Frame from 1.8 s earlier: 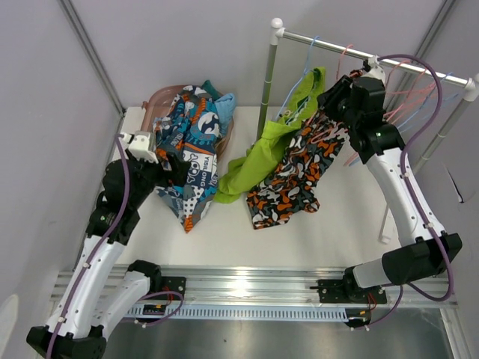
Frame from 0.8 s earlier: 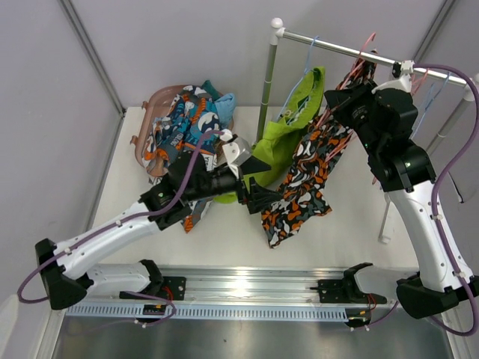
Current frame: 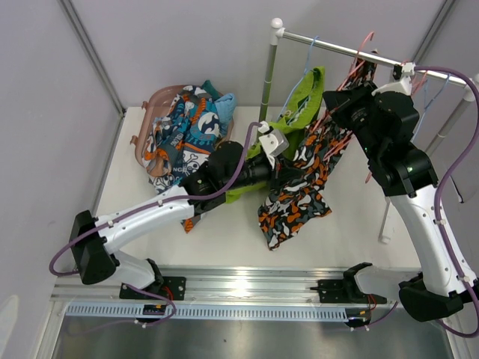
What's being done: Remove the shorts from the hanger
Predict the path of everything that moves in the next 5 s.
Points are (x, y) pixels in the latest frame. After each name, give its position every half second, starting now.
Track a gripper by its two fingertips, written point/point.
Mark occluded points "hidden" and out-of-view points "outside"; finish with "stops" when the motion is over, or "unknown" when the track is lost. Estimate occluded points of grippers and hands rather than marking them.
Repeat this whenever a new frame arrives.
orange camouflage shorts: (308, 171) (307, 173) (308, 172) (315, 172) (304, 176) (284, 194) (284, 199) (248, 216) (195, 172) (185, 146) (189, 152)
pink wire hanger: (342, 93) (337, 103) (335, 104) (346, 101) (342, 99) (335, 107) (339, 98) (339, 101) (345, 116) (347, 116) (333, 112)
robot's left gripper: (304, 171)/(304, 171) (270, 210)/(270, 210) (282, 218)/(282, 218) (307, 171)/(307, 171) (257, 175)/(257, 175) (252, 183)/(252, 183) (280, 174)/(280, 174) (230, 176)/(230, 176) (170, 71)/(170, 71) (149, 14)/(151, 14) (168, 100)/(193, 98)
robot's right gripper: (327, 93)/(327, 94) (334, 92)/(335, 93) (331, 95)/(331, 95) (331, 97)/(331, 97) (333, 90)/(333, 91) (319, 96)/(319, 96) (333, 79)/(333, 79) (328, 86)/(328, 86) (336, 89)/(333, 110) (332, 112)/(333, 132) (331, 77)/(334, 89)

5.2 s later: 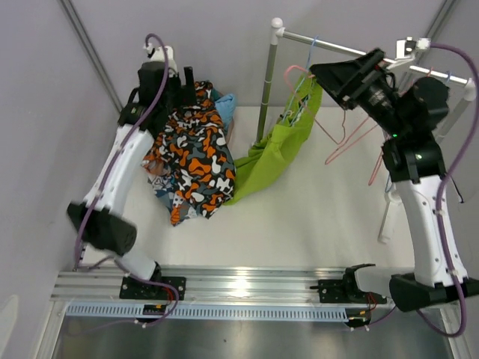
lime green shorts: (274, 148) (274, 148) (274, 148) (276, 144) (279, 142) (288, 148) (287, 151) (287, 153) (292, 160) (287, 178) (262, 179)
pink wire hanger: (323, 112) (360, 122) (350, 121) (348, 119) (347, 116) (354, 115) (358, 114) stops
blue wire hanger: (300, 90) (299, 90) (299, 90) (304, 85) (311, 80) (319, 77) (320, 78) (323, 79) (337, 90) (332, 97) (330, 92)
robot's left gripper: (163, 94)/(192, 92) (159, 128)/(189, 131) (164, 138)/(193, 142) (166, 140)/(195, 144) (214, 133)/(240, 148) (271, 155)/(289, 180) (267, 152)/(285, 179) (286, 168)/(286, 168) (274, 200)/(274, 200) (286, 174)/(286, 174) (250, 152)/(250, 152)
robot's right gripper: (313, 66)/(320, 78) (313, 89)/(326, 102) (296, 75)/(310, 86) (284, 93)/(284, 93) (293, 78)/(293, 78) (299, 79)/(299, 79) (298, 82)/(298, 82) (304, 80)/(304, 81) (331, 71)/(331, 71) (302, 88)/(302, 89) (314, 74)/(314, 74)

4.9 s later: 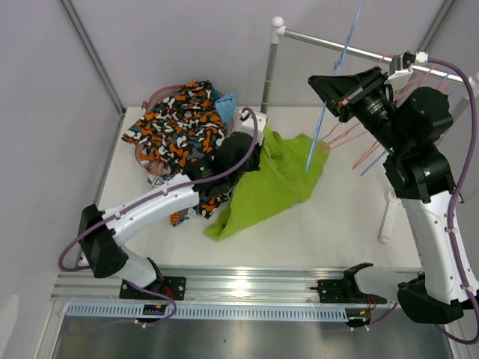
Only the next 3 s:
lime green shorts: (269, 179) (224, 177) (195, 162) (188, 150) (192, 160) stops
blue wire hanger: (330, 93) (329, 87) (326, 94) (324, 107) (324, 108) (338, 110) (341, 92)
robot's left gripper: (257, 148)/(257, 148) (214, 134)/(214, 134) (169, 42)/(169, 42) (166, 72)/(167, 72) (156, 87)/(181, 82) (120, 55)/(156, 49) (133, 157)/(165, 158)
robot's right gripper: (312, 78)/(312, 78) (306, 67)/(306, 67) (310, 82)/(310, 82) (308, 94)/(308, 94) (303, 83)/(314, 102) (317, 89)/(332, 104) (329, 160)/(347, 157)

